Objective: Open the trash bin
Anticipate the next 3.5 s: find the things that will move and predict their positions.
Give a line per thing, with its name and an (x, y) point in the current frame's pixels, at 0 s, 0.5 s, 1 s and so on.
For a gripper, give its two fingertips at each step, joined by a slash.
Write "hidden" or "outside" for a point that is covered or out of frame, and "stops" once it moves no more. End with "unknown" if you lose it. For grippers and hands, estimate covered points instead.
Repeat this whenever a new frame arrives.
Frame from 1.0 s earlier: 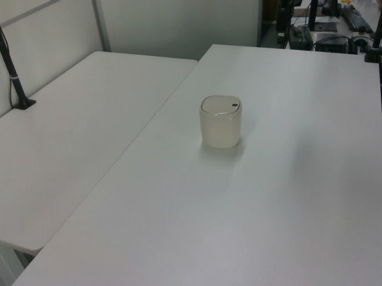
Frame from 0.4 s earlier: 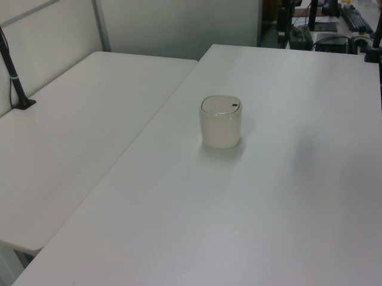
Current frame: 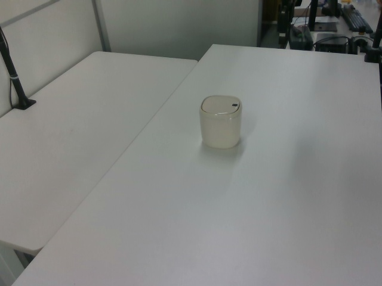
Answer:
gripper: (286, 35)/(282, 44) (276, 47)/(276, 49) (250, 72)/(250, 74) (237, 97)/(236, 99) (229, 105)/(228, 107) (243, 87)/(242, 88) (274, 51)/(273, 53) (286, 42)/(281, 50)

